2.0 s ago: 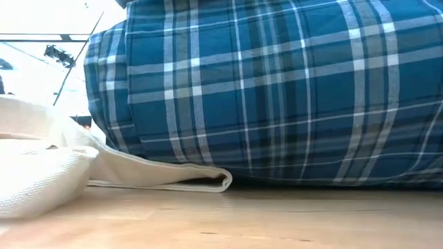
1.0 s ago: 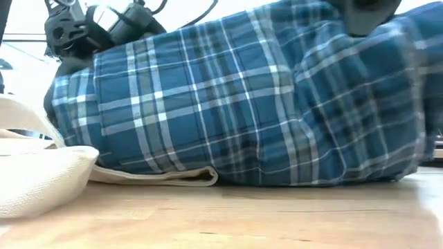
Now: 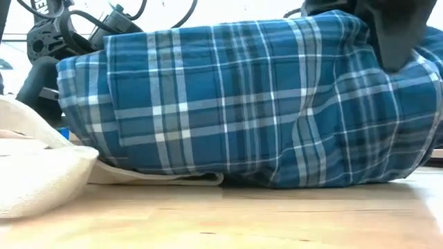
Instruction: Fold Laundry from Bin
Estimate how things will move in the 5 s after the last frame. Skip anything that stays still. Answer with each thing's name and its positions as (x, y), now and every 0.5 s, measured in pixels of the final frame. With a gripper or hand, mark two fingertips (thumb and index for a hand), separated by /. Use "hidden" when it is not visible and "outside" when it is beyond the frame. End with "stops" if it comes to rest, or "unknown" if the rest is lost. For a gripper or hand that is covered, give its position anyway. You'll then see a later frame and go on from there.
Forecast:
blue plaid garment: (253, 102) (256, 93) (253, 118) (255, 118) (254, 122) (247, 137) (239, 153) (246, 118) (257, 84) (266, 80) (270, 80)
robot's left gripper: (165, 155)/(137, 150) (165, 155)/(138, 149) (166, 155)/(141, 147) (171, 156)/(149, 147) (184, 147)/(167, 138) (183, 149)/(165, 140) (179, 153)/(162, 145) (177, 154)/(158, 145) (146, 148)/(109, 138) (192, 79)/(171, 69) (245, 167)/(235, 171)
robot's right gripper: (393, 61)/(382, 89) outside/(327, 26) outside/(274, 7) (258, 20)/(234, 46) outside (306, 82)/(279, 69) (370, 199)/(318, 145) (386, 194)/(380, 191) outside outside outside/(437, 60)

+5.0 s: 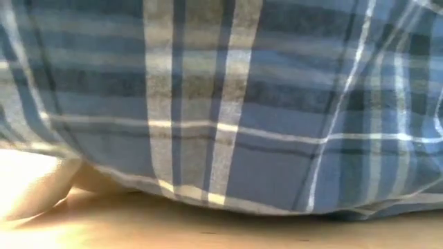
blue plaid garment: (270, 80) (267, 80) (271, 93) (273, 99) (272, 97) (264, 100) (246, 104) (225, 121) (213, 133) (208, 137) (207, 138)
robot's left gripper: (245, 167)/(235, 171) (236, 188)/(224, 194) (237, 186)/(225, 192) (222, 156)/(206, 161) (191, 114)/(176, 120) (162, 144)/(150, 149) (154, 166)/(142, 173) (155, 167)/(143, 175) (156, 165)/(143, 174) (131, 116)/(116, 124) (165, 73)/(158, 70)
robot's right gripper: outside/(437, 60) (373, 6)/(370, 10) (308, 39)/(308, 40) (299, 57)/(299, 58) (302, 57)/(302, 58) (273, 69)/(273, 69) (254, 78)/(254, 78) (233, 117)/(234, 117) (214, 153)/(215, 154) (215, 159)/(217, 159) (210, 157)/(213, 157)

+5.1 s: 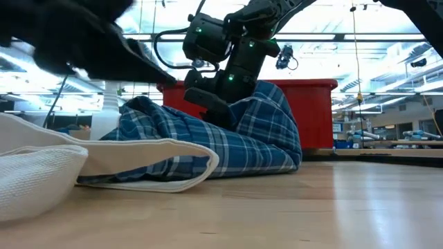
blue plaid garment: (206, 138) (207, 141) (208, 145) (205, 148) (200, 152) (193, 154) (185, 156) stops
robot's left gripper: (178, 86)/(173, 86) (174, 144)/(169, 154) (167, 152)/(162, 162) (161, 157)/(155, 168) (153, 161)/(146, 172) (137, 169)/(128, 181) (128, 163)/(116, 174) (123, 125)/(108, 130) (141, 134)/(132, 140) (157, 139)/(149, 151) (160, 109)/(152, 122)
robot's right gripper: (209, 156)/(212, 156) (206, 156)/(211, 157) (220, 140)/(229, 142) (242, 95)/(250, 87) (235, 135)/(242, 126) (240, 126)/(250, 127) (253, 136)/(262, 135) (248, 86)/(256, 90) (230, 101)/(239, 102) (237, 132)/(247, 132) (220, 66)/(231, 73)

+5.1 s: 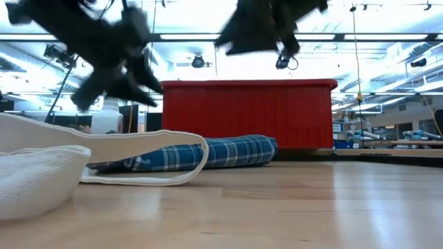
dark gray pants: hidden hidden hidden hidden hidden hidden hidden (237, 82) (243, 49) (273, 24) (291, 59)
human hand: outside outside outside outside (388, 38)/(369, 29) (391, 64)/(375, 56) (395, 38)/(374, 36) outside outside outside outside
robot's left gripper: (165, 92)/(159, 103) (185, 59)/(179, 64) (178, 72)/(181, 76) (171, 86)/(176, 90) (172, 87)/(177, 92) (170, 88)/(176, 93) (170, 89)/(175, 93) (170, 89)/(175, 94) (172, 67)/(178, 69) (179, 47)/(183, 43) (179, 25)/(169, 17)
robot's right gripper: (216, 46)/(226, 54) (226, 22)/(234, 27) (249, 62)/(256, 64) (244, 96)/(250, 96) (241, 116)/(250, 113) (249, 136)/(253, 135) (244, 98)/(244, 98) (236, 27)/(236, 27) outside outside outside

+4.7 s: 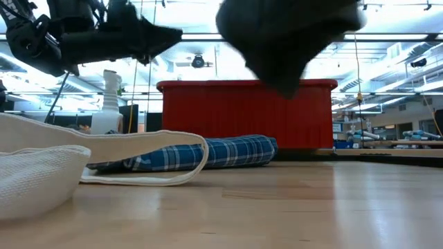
dark gray pants: (287, 17) (294, 86) (281, 100) (268, 114) (255, 128) (255, 128) (255, 128) (255, 128) (251, 117) (233, 102) (237, 108)
robot's left gripper: (183, 36)/(183, 30) (176, 40)/(164, 31) (178, 61)/(166, 51) (170, 61)/(152, 48) (169, 64)/(152, 51) (166, 77)/(148, 65) (165, 80)/(148, 66) (168, 82)/(153, 69) (168, 78)/(154, 62) (161, 81)/(142, 67) (161, 87)/(146, 71)
robot's right gripper: outside outside outside (259, 0)/(255, 2) (253, 43)/(235, 29) (261, 45)/(228, 21) (276, 87)/(248, 50) (268, 96)/(259, 67) outside outside (237, 36)/(241, 34)

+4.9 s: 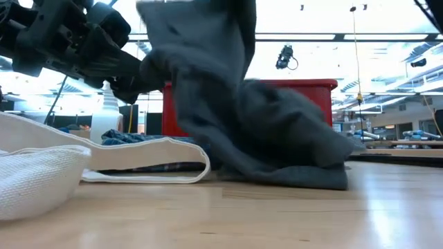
dark gray pants: (239, 107) (230, 113) (229, 122) (231, 132) (232, 140) (232, 140) (232, 140) (232, 140) (232, 140) (229, 141) (228, 141)
robot's left gripper: (162, 86)/(147, 70) (126, 124)/(98, 113) (124, 41)/(84, 16) (176, 87)/(177, 79) (168, 122)/(171, 117) (165, 87)/(155, 76) (172, 77)/(166, 62) (249, 77)/(252, 69) (294, 108)/(306, 114) (275, 115)/(286, 130) (285, 92)/(285, 92)
robot's right gripper: (239, 18)/(241, 17) (244, 34)/(250, 31) (243, 29)/(249, 25) outside/(195, 9) outside (271, 58)/(272, 53) (317, 115)/(320, 104) (330, 85)/(336, 83) (310, 37)/(319, 37) (318, 66)/(328, 65) (314, 53)/(323, 53)

